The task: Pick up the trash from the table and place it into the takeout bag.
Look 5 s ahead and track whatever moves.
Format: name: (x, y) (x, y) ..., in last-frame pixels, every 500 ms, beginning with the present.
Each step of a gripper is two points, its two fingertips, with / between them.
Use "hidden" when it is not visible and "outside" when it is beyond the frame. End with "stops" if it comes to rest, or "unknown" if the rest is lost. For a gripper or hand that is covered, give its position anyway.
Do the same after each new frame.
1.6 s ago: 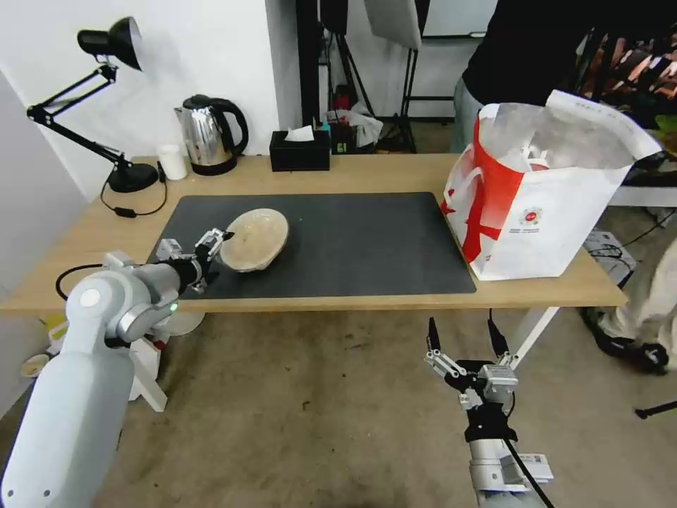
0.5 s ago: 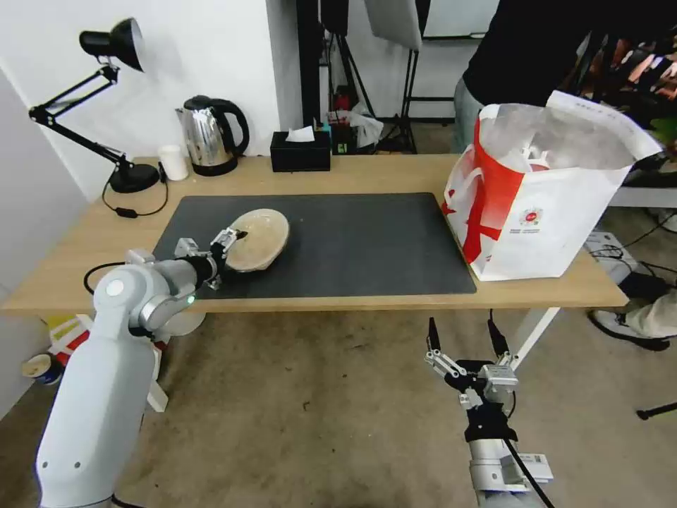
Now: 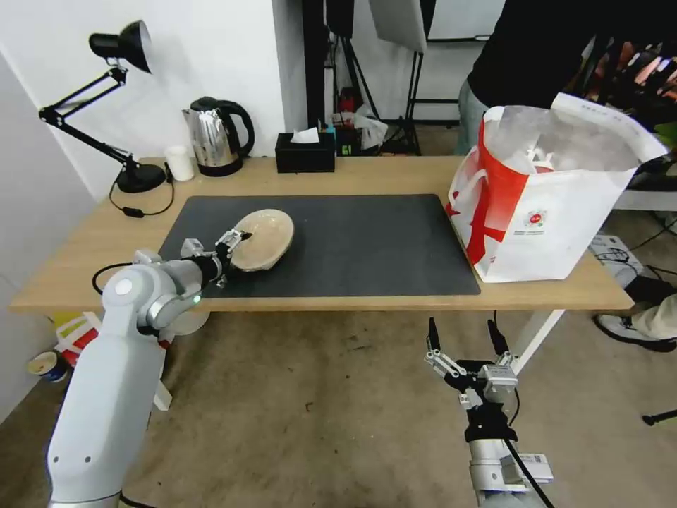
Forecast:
beige disposable bowl: (260, 240) (258, 239) (255, 237) (251, 228) (253, 197) (241, 156) (247, 127) (283, 119) (326, 115) (370, 110) (391, 106)
robot's left gripper: (239, 272)/(252, 236) (246, 266)/(252, 249) (246, 258)/(246, 257) (241, 253)/(242, 252) (243, 221)/(243, 220) (232, 188)/(232, 187) (234, 153)/(235, 152) (260, 154)/(260, 153) (301, 141)/(302, 140) (348, 132)/(349, 131) (363, 126)/(364, 126)

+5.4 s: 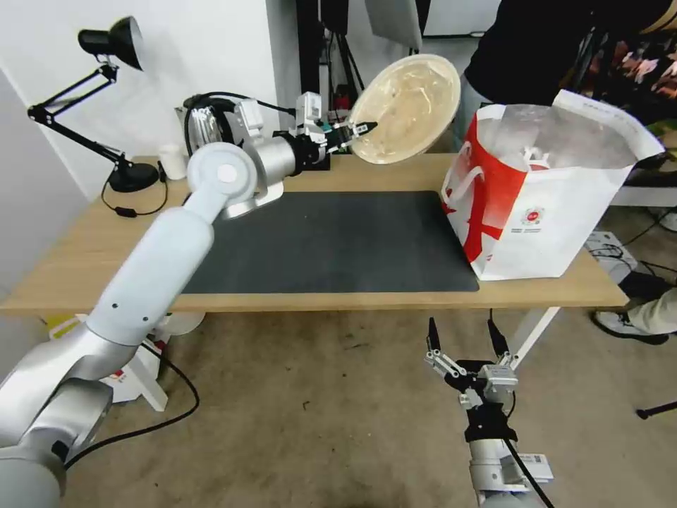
beige disposable bowl: (404, 109) (419, 113) (438, 113) (444, 95) (448, 83) (472, 80) (498, 79) (502, 72) (497, 81) (518, 81) (529, 78)
robot's left gripper: (374, 127)/(375, 127) (387, 123)/(389, 123) (405, 124)/(407, 124) (413, 102)/(414, 102) (411, 92)/(412, 92) (438, 90)/(439, 91) (460, 86)/(461, 86) (466, 76)/(467, 76) (464, 82)/(465, 83) (482, 82)/(484, 83) (491, 79)/(493, 79)

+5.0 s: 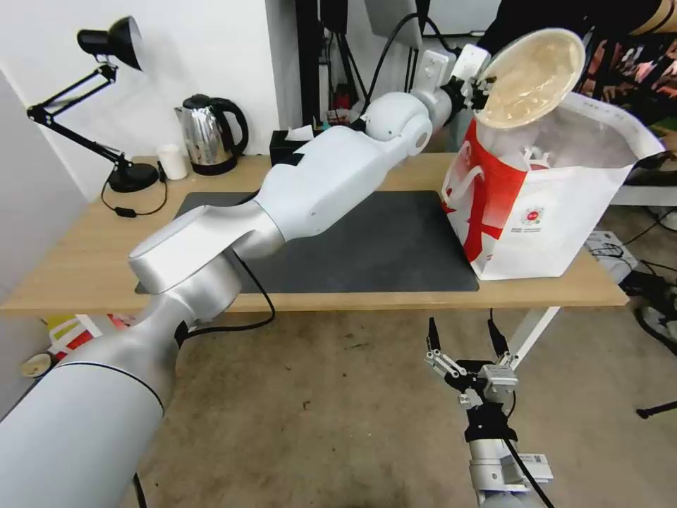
beige disposable bowl: (529, 78) (541, 106) (544, 124) (538, 127) (532, 124) (519, 120) (503, 125) (503, 127) (515, 130) stops
robot's left gripper: (491, 79)/(493, 79) (510, 108)/(511, 108) (507, 122)/(508, 123) (498, 130)/(499, 130) (491, 126)/(506, 136) (480, 116)/(517, 140) (476, 113)/(516, 139) (478, 113)/(518, 139) (493, 123)/(527, 156) (505, 122)/(536, 160) (508, 111)/(541, 150)

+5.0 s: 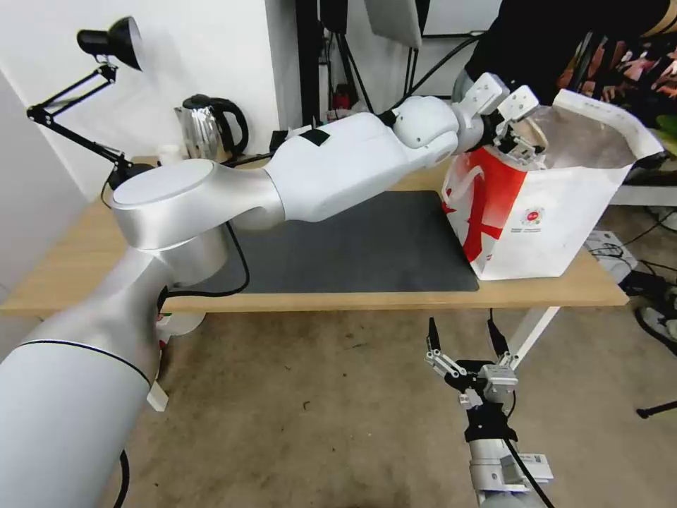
beige disposable bowl: (514, 133) (510, 134) (503, 135) stops
robot's left gripper: (508, 111)/(541, 150) (514, 102)/(547, 141) (521, 93)/(555, 133) (526, 61)/(569, 98) outside outside (86, 42)/(153, 57) (9, 175)/(77, 165) (59, 248)/(126, 240) (115, 283)/(175, 277) (144, 311)/(199, 308)

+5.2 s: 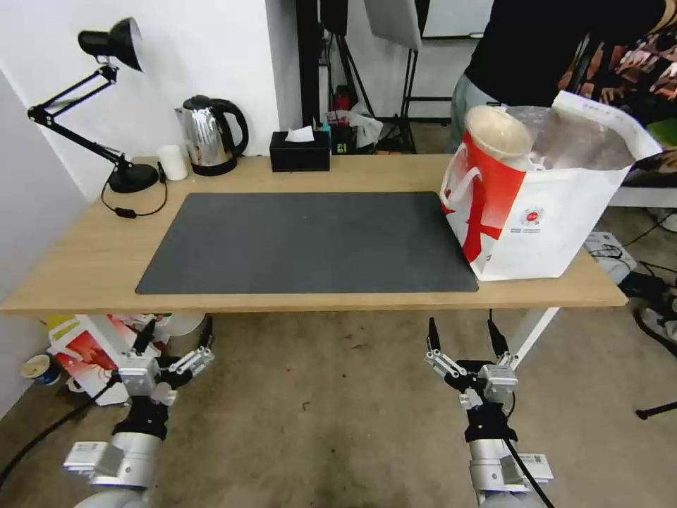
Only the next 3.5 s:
robot's left gripper: (157, 322)/(211, 320) (175, 331)/(225, 330) (186, 325)/(235, 325) stops

